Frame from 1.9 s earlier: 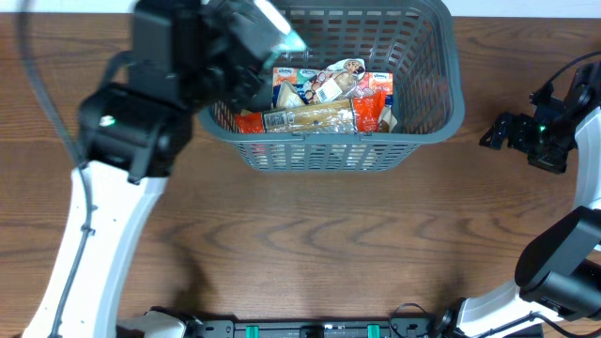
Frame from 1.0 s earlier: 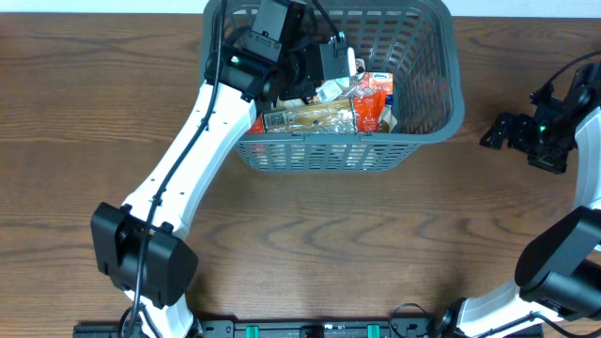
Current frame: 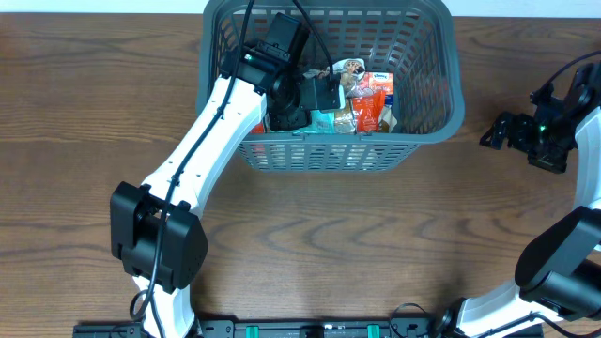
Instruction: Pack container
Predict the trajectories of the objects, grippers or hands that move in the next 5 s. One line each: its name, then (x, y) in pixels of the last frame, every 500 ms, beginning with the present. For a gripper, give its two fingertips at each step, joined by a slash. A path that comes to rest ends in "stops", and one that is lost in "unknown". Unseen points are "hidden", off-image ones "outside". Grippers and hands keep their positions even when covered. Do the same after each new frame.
robot's left gripper: (303, 100)/(304, 120) (301, 82)/(304, 105) (289, 23)/(297, 52) outside outside (55, 15)/(106, 12) (74, 103)/(123, 93) (90, 169)/(141, 160) (93, 187)/(145, 178) (110, 214)/(158, 205) (120, 233)/(166, 225)
robot's right gripper: (485, 142)/(527, 160) (485, 143)/(527, 159) (485, 143)/(527, 159) (491, 128)/(534, 144) (517, 58)/(569, 65) (518, 39)/(579, 44) (489, 116)/(545, 130) (448, 185)/(502, 195) (447, 194)/(500, 207) stops

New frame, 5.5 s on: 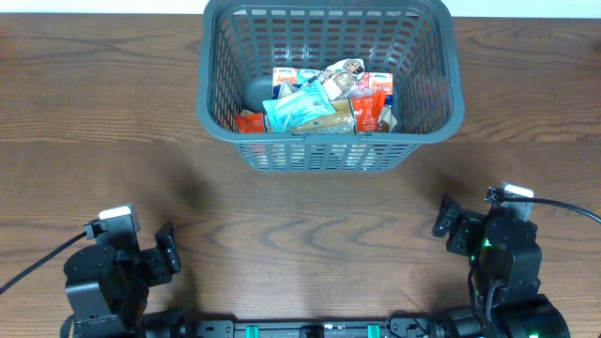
robot's left gripper: (120, 233)/(166, 225) (120, 233)/(166, 225) (120, 233)/(166, 225) (120, 233)/(166, 225) (120, 233)/(166, 225) (120, 233)/(166, 225) (120, 233)/(166, 225) (120, 233)/(166, 225) (122, 227)/(168, 220) (137, 193)/(183, 192) (141, 183)/(187, 184)
robot's right gripper: (449, 196)/(502, 210) (447, 195)/(501, 202) (428, 185)/(479, 186) (436, 181)/(486, 185) (425, 191)/(475, 190) stops

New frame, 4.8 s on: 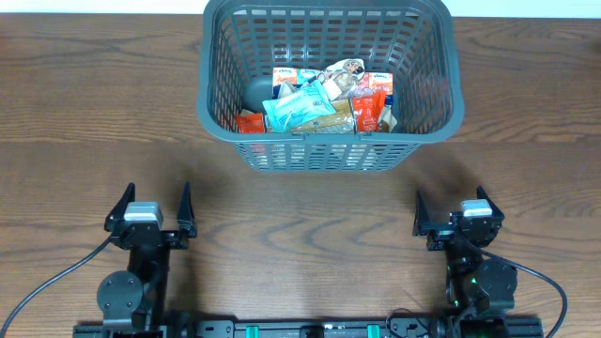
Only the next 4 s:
robot's left gripper: (136, 184)/(182, 184) (147, 185)/(191, 186) (150, 190)/(192, 190) stops

